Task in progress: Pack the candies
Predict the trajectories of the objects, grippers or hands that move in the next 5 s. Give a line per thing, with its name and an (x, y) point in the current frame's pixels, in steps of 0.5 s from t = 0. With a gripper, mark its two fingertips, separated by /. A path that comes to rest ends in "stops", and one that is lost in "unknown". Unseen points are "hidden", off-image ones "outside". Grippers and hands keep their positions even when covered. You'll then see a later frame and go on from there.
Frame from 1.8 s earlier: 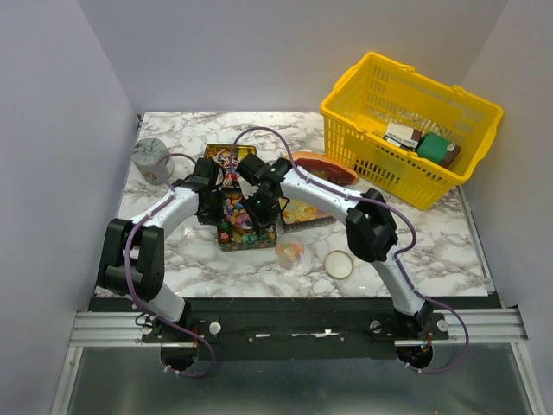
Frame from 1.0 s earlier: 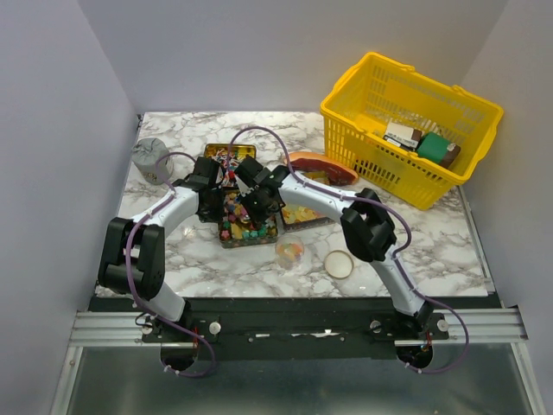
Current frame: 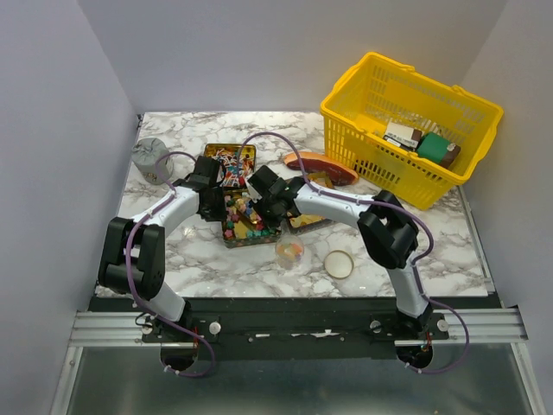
metal scoop: (247, 210) (251, 202) (261, 193) (289, 209) (305, 244) (308, 254) (312, 255) (307, 250) (274, 226) (263, 226) (259, 227)
robot's left gripper: (222, 219)/(225, 218) (214, 212)/(231, 209) (201, 201)/(226, 196) (199, 201)/(225, 195) (199, 202)/(226, 196) (199, 202)/(225, 195) (199, 202)/(226, 195) (199, 202)/(226, 195) (202, 205)/(224, 199) (208, 209)/(227, 204) (210, 214)/(227, 210)
robot's right gripper: (268, 225)/(269, 224) (271, 218)/(272, 218) (280, 212)/(282, 211) (309, 231)/(310, 230) (324, 265)/(325, 264) (329, 273)/(330, 272) (332, 273)/(333, 273) (331, 271)/(332, 270) (293, 245)/(294, 245) (268, 236)/(269, 236) (266, 239)/(267, 239)

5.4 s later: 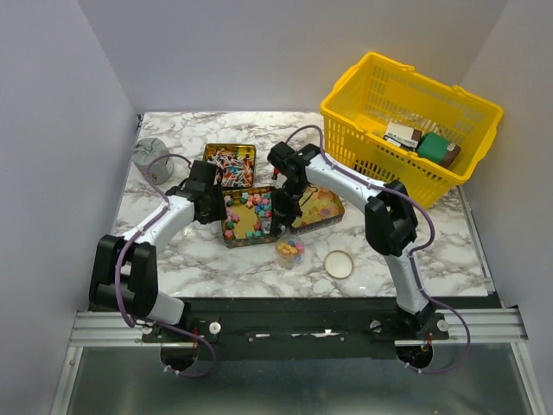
metal scoop: (269, 227) (270, 226) (271, 224) (271, 223) (272, 220) (272, 218) (279, 215) (284, 219) (280, 223) (279, 219) (277, 215)
robot's left gripper: (216, 219)/(225, 217) (225, 225)/(225, 225) stops
robot's right gripper: (272, 236)/(273, 236) (270, 234)/(271, 234) (271, 231)/(272, 231) (269, 231)/(271, 231) (274, 231)/(275, 231) (279, 230)/(280, 230) (289, 228)/(290, 227) (310, 236)/(311, 235) (304, 238)/(305, 237) stops

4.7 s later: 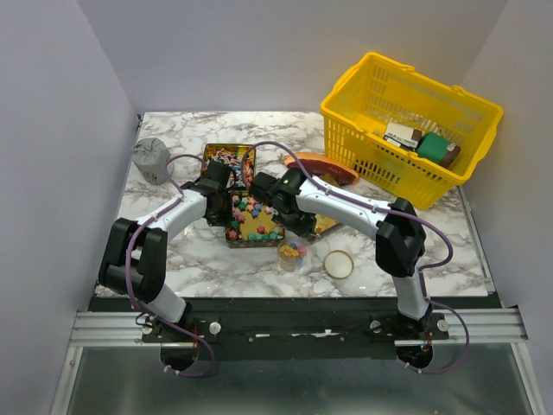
metal scoop: (278, 217) (277, 216) (277, 216) (290, 227) (300, 247) (302, 256) (303, 258) (302, 260) (302, 267) (303, 269) (303, 261)
robot's left gripper: (229, 225)/(229, 225) (229, 225)/(229, 225) (229, 225)/(229, 225) (228, 225)/(228, 225) (228, 224)/(229, 224) (225, 224)/(232, 223) (224, 223)/(233, 222) (220, 223)/(237, 221) (216, 222)/(241, 219) stops
robot's right gripper: (310, 234)/(311, 233) (307, 236)/(308, 235) (312, 237)/(313, 236) (319, 242)/(320, 240) (328, 267)/(329, 266) (325, 275)/(326, 274) (327, 278)/(328, 277) (327, 281)/(328, 280) (325, 290)/(326, 290) (324, 292)/(326, 291) (319, 281)/(320, 281)

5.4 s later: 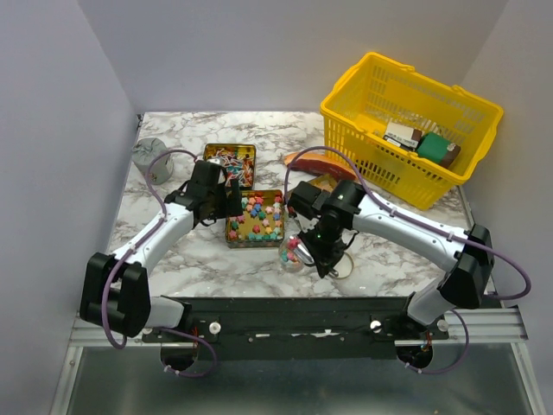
metal scoop: (302, 252) (286, 230) (267, 222) (265, 235) (258, 228) (253, 222) (269, 202) (276, 195) (280, 198) (283, 197) (286, 206)
tin of colorful star candies: (255, 219) (255, 219) (255, 219) (255, 219) (255, 219) (255, 219) (255, 219) (267, 219) (277, 219) stops
tin of yellow gummies: (316, 204) (317, 205) (319, 208) (324, 212) (325, 212) (325, 212) (326, 213) (336, 214) (342, 214) stops
robot's left gripper: (214, 214)/(240, 210) (213, 206)/(239, 203) (211, 207)/(237, 204) (213, 205)/(239, 202) (207, 204)/(234, 200) (204, 209)/(228, 204) (200, 220)/(214, 214) (221, 216)/(233, 213) (234, 209)/(247, 207) (209, 187)/(226, 181) (214, 180)/(229, 175)
robot's right gripper: (322, 275)/(323, 274) (292, 239)/(293, 238) (289, 245)/(291, 244) (281, 260)/(283, 260) (264, 250)/(265, 250) (262, 240)/(262, 241) (273, 226)/(274, 226) (282, 223)/(283, 223) (286, 225)/(287, 225) (288, 225)/(289, 225) (291, 231)/(292, 232)

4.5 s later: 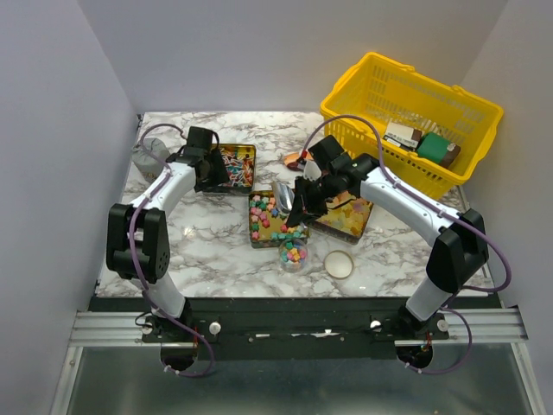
metal scoop: (283, 197) (286, 206) (287, 207) (287, 208) (282, 210) stops
tin of colorful star candies: (277, 219) (277, 219) (277, 219) (277, 219) (277, 219) (277, 219) (278, 219) (279, 219) (280, 219) (289, 218) (300, 217)
tin of lollipops: (229, 168) (228, 169) (220, 182) (215, 195) (215, 207) (215, 215) (214, 216) (217, 217) (221, 219) (230, 217) (242, 212)
tin of yellow gummies: (342, 214) (342, 214) (342, 214) (342, 214) (342, 214) (342, 214) (342, 214) (343, 214) (343, 214) (349, 212) (356, 209)
robot's left gripper: (209, 187)/(226, 181) (214, 180)/(229, 175) (209, 202)/(223, 198) (203, 215)/(217, 210) (205, 234)/(217, 230) (189, 226)/(210, 218) (177, 240)/(194, 232) (185, 237)/(191, 235) (193, 228)/(193, 228) (203, 225)/(203, 225) (217, 216)/(218, 216)
robot's right gripper: (288, 225)/(289, 225) (291, 231)/(292, 232) (292, 233)/(293, 233) (292, 235)/(293, 235) (288, 236)/(289, 236) (285, 238)/(286, 239) stops

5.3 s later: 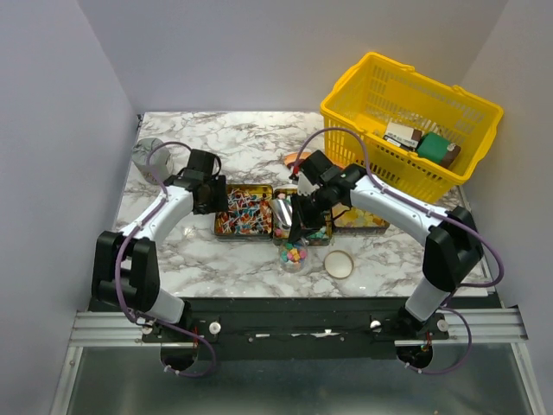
metal scoop: (282, 214) (280, 215) (278, 215) (283, 221) (291, 224) (294, 211) (288, 209) (285, 209) (284, 208) (283, 205) (273, 209)
robot's left gripper: (209, 211)/(226, 209) (224, 190)/(242, 189) (250, 195)/(265, 196) (273, 210)/(274, 210) (281, 210)/(281, 210) (281, 205)/(281, 205) (275, 199)/(275, 199) (273, 199)/(273, 199) (265, 200)/(266, 198) (234, 187)/(246, 177) (202, 198)/(221, 188)
robot's right gripper: (290, 241)/(292, 241) (293, 240)/(294, 240) (288, 237)/(289, 236) (299, 243)/(300, 242) (310, 246)/(324, 224) (315, 229)/(324, 216) (315, 224)/(316, 222) (309, 224)/(311, 221) (306, 222)/(307, 221) (304, 220)/(305, 219) (290, 215)/(291, 215)

